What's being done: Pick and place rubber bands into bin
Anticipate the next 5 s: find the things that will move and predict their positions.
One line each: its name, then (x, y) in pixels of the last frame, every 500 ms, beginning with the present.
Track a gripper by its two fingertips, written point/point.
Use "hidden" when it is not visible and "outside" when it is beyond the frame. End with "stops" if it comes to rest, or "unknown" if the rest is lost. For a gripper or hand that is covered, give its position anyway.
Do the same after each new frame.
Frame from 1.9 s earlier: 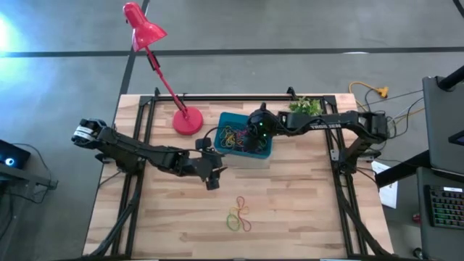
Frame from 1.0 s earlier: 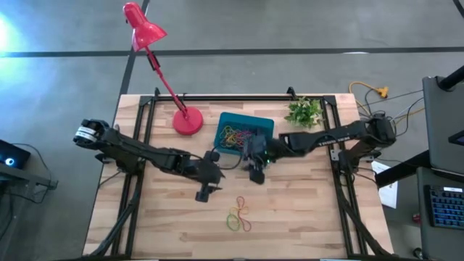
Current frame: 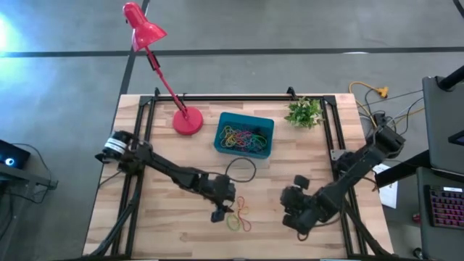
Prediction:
orange rubber band: (239, 211) (239, 211) (239, 211) (238, 201) (240, 177) (241, 153) (241, 137) (239, 133) (240, 135) (242, 138) (244, 139)
robot's left gripper: (234, 201)/(233, 210) (236, 201)/(237, 210) (233, 201)/(234, 209) (232, 204)/(232, 204) (240, 198)/(240, 198) (245, 162)/(245, 162) (241, 126)/(241, 126) (233, 123)/(233, 123) (233, 127)/(233, 128) (233, 129)/(235, 133) (238, 149)/(239, 153)
robot's right gripper: (280, 202)/(282, 195) (287, 205)/(289, 199) (287, 206)/(289, 200) (287, 206)/(288, 201) (287, 206)/(288, 201) (286, 205)/(288, 200) (283, 203)/(285, 199) (279, 197)/(281, 194) (272, 192)/(275, 188) stops

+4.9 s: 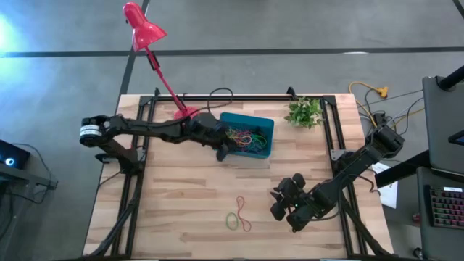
green rubber band: (232, 221) (232, 221) (232, 221) (232, 221) (232, 221) (232, 221) (231, 220) (229, 217) hidden (242, 134) (244, 134)
robot's left gripper: (238, 143)/(239, 147) (222, 187)/(221, 192) (208, 202)/(208, 208) (206, 205)/(205, 211) (206, 204)/(205, 210) (206, 202)/(206, 208) (207, 200)/(207, 206) (207, 200)/(207, 206) (209, 195)/(209, 201) (209, 195)/(210, 200) (210, 190)/(211, 196)
robot's right gripper: (271, 192)/(273, 189) (257, 207)/(259, 203) (244, 228)/(244, 223) (228, 220)/(229, 216) (232, 215)/(233, 210) (233, 217)/(233, 212) (233, 212)/(233, 212) (226, 207)/(226, 207) (233, 167)/(233, 167) (243, 127)/(243, 127) (244, 123)/(245, 123)

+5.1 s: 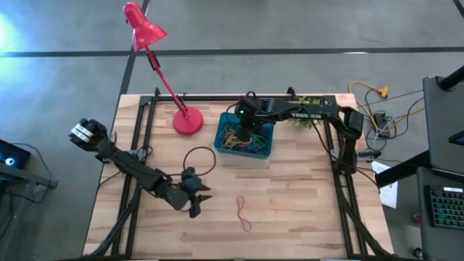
robot's left gripper: (211, 190)/(212, 196) (214, 194)/(215, 200) (218, 198)/(218, 204) (228, 200)/(227, 206) (236, 199)/(236, 205) (241, 188)/(241, 194) (241, 188)/(241, 194) (242, 194)/(242, 200) (238, 206)/(237, 212) (235, 207)/(234, 212) (233, 209)/(232, 214)
robot's right gripper: (244, 124)/(245, 123) (237, 149)/(239, 143) (237, 186)/(238, 180) (248, 204)/(250, 199) (263, 216)/(266, 212) (269, 217)/(271, 214) (270, 215)/(272, 212) (271, 213)/(273, 210) (271, 213)/(273, 211) (270, 215)/(272, 212) (268, 218)/(270, 215)

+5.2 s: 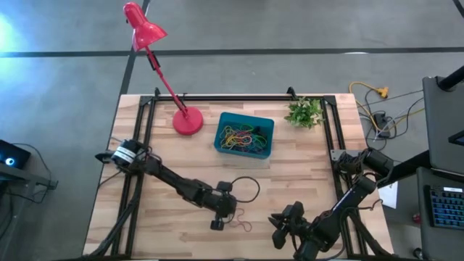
red rubber band: (240, 220) (241, 219) (243, 212) (244, 204) (244, 204) (244, 204) (245, 205) (244, 208) (242, 213) (238, 217) hidden
robot's left gripper: (231, 210)/(231, 212) (233, 207)/(233, 208) (241, 195)/(241, 195) (243, 187)/(243, 187) (246, 199)/(245, 202) (249, 187)/(249, 195) (248, 184)/(249, 192) (248, 194)/(248, 203) (241, 212)/(239, 220) (237, 213)/(235, 221) (234, 217)/(234, 218)

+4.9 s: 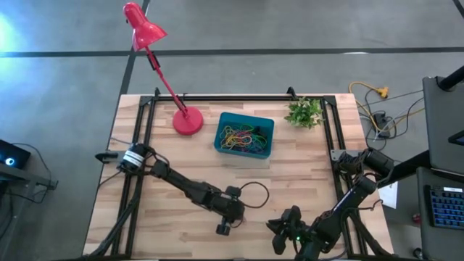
robot's left gripper: (234, 215)/(234, 218) (240, 215)/(240, 215) (254, 177)/(254, 177) (250, 136)/(250, 136) (242, 125)/(242, 126) (241, 129)/(243, 138) (243, 136)/(242, 146) (238, 94)/(241, 106) (238, 96)/(240, 110) (234, 107)/(235, 119) (235, 114)/(234, 127)
robot's right gripper: (266, 224)/(267, 222) (266, 224)/(267, 221) (269, 218)/(270, 216) (273, 212)/(275, 210) (271, 207)/(273, 205) (257, 196)/(259, 194) (260, 164)/(262, 162) (295, 127)/(297, 124) (309, 135)/(310, 132) (321, 136)/(321, 134) (322, 135)/(322, 133)

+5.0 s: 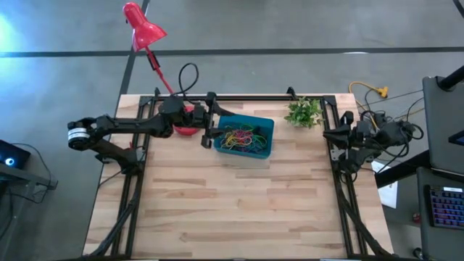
robot's left gripper: (235, 114)/(234, 127) (235, 116)/(233, 128) (235, 116)/(233, 129) (235, 117)/(233, 129) (235, 119)/(233, 131) (235, 122)/(233, 134) (235, 123)/(233, 135) (235, 123)/(233, 136) (235, 125)/(233, 137) (235, 122)/(233, 134) (224, 127)/(224, 139)
robot's right gripper: (322, 135)/(322, 133) (314, 148)/(314, 147) (313, 145)/(313, 144) (309, 151)/(309, 150) (304, 145)/(304, 145) (309, 135)/(309, 135) (305, 140)/(305, 140) (297, 145)/(297, 145) (293, 144)/(293, 144) stops

